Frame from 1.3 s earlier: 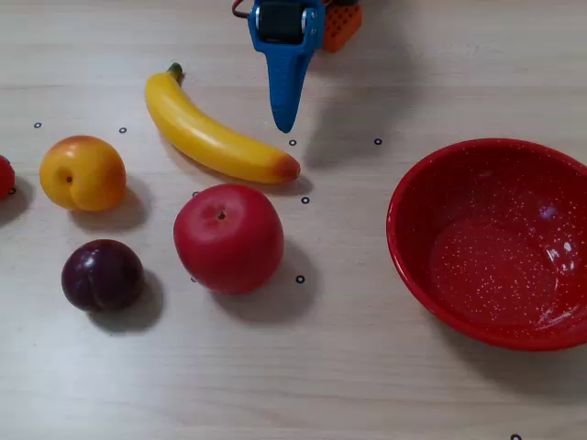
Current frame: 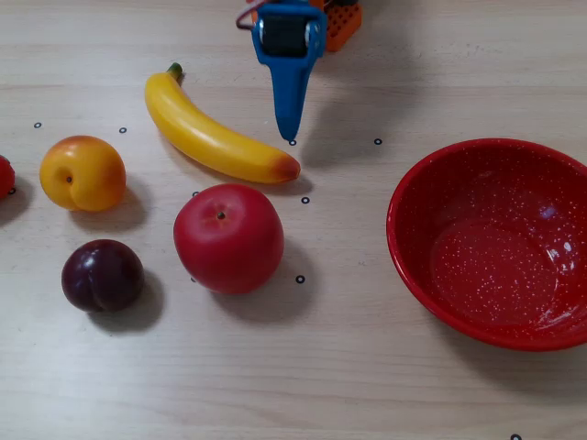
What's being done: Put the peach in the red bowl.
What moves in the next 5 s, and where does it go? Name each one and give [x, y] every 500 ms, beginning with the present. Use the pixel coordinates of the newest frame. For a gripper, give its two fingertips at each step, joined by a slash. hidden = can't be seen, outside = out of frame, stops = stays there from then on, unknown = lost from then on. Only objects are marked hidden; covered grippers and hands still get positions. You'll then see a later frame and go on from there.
yellow-orange peach: [83, 173] [83, 173] [83, 173] [83, 173] [83, 173] [83, 173] [83, 173] [82, 177] [81, 180] [74, 164] [34, 103]
blue gripper: [289, 139]/[290, 128] [235, 132]/[239, 124] [84, 124]/[104, 114] [62, 152]/[98, 107] [46, 183]/[90, 109] [71, 213]/[93, 138] [89, 227]/[99, 150] [88, 234]/[95, 156] [85, 237]/[90, 161] [79, 217]/[82, 149] [30, 145]/[45, 93]

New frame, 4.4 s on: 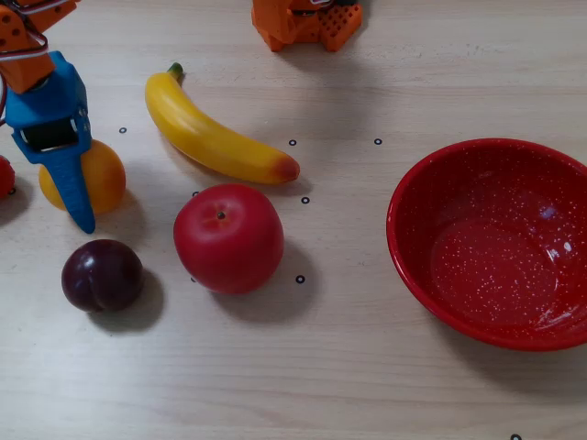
yellow-orange peach: [83, 176] [42, 115] [48, 54] [427, 36] [503, 157] [521, 229] [488, 219] [515, 224] [520, 225] [513, 224] [507, 223]
blue gripper: [89, 232]/[89, 160] [40, 159]/[52, 104] [40, 94]/[63, 55] [480, 65]/[391, 32] [555, 204]/[467, 145] [578, 245]/[469, 178] [478, 96]/[437, 73] [349, 37]/[342, 29] [316, 59]/[314, 51] [305, 93]/[305, 84] [295, 126]/[295, 117]

